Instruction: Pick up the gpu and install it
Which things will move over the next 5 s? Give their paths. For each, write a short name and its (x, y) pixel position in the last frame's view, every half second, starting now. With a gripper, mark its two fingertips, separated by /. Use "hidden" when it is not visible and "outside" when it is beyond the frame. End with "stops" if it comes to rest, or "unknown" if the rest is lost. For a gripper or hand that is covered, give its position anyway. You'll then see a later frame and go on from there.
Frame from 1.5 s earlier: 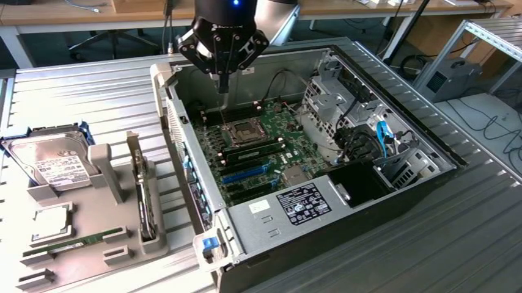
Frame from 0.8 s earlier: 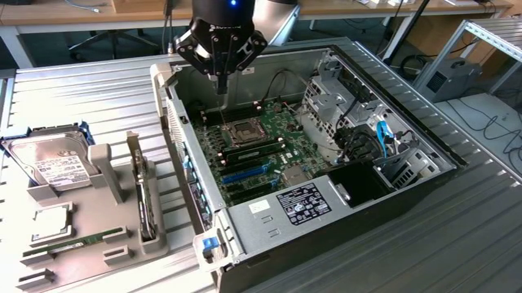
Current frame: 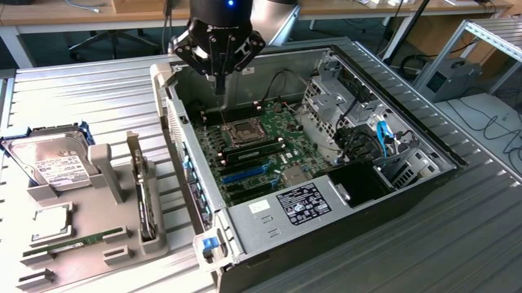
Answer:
gripper: (220, 91)/(219, 91) (218, 91)/(217, 91) (217, 91)/(217, 91) (215, 92)/(215, 92) (213, 92)/(213, 92) (213, 92)/(212, 92) (212, 93)/(212, 93) (210, 93)/(210, 93) stops

